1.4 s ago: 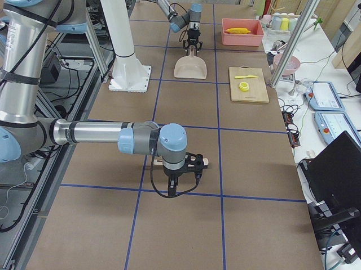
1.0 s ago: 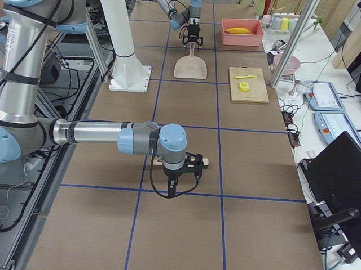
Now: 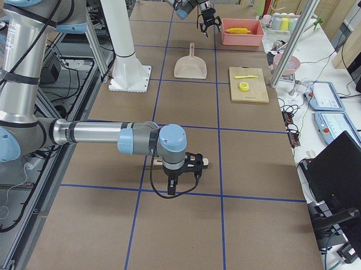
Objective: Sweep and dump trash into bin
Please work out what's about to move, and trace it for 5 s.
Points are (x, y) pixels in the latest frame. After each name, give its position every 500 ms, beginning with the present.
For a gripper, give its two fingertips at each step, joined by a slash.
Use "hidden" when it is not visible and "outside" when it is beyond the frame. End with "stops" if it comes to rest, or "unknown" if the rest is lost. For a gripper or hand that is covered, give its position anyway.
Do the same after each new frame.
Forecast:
robot's left gripper: (218, 36)/(207, 40) (223, 29)/(213, 35) (218, 27)/(211, 32) (213, 16)/(208, 20) (208, 7)/(206, 11) (203, 1)/(202, 4) outside/(198, 2) outside/(197, 1) stops

